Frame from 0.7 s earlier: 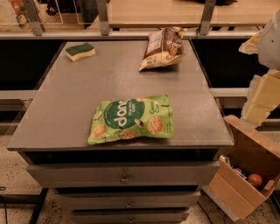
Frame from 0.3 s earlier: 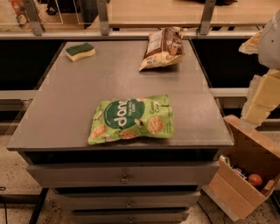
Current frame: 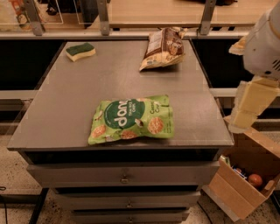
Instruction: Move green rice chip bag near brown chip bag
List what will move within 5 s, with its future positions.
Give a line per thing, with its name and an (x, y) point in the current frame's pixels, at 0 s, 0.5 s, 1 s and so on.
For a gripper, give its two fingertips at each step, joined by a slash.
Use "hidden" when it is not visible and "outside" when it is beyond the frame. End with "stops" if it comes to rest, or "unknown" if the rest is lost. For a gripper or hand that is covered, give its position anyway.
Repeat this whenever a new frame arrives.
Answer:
robot gripper: (236, 130)/(230, 51) (212, 138)/(201, 57) (195, 142)/(184, 64) (184, 144)/(174, 72) (177, 146)/(169, 79) (170, 146)/(163, 84) (163, 145)/(157, 86) (156, 144)/(152, 89) (150, 143)/(147, 93) (149, 139)/(147, 110) (149, 136)/(147, 115)

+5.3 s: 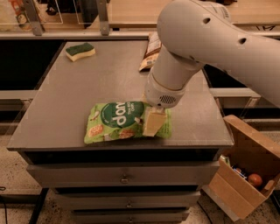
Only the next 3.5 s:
green rice chip bag: (129, 121) (129, 107) (133, 93) (145, 79) (155, 65) (160, 63) (165, 61) (169, 59)
robot gripper: (148, 135)/(147, 115) (149, 121)/(148, 101) (152, 107)/(151, 88) (162, 92)/(160, 74) (170, 77)/(168, 62) (175, 75)/(173, 60) (179, 73)/(178, 57) (182, 71)/(181, 56)

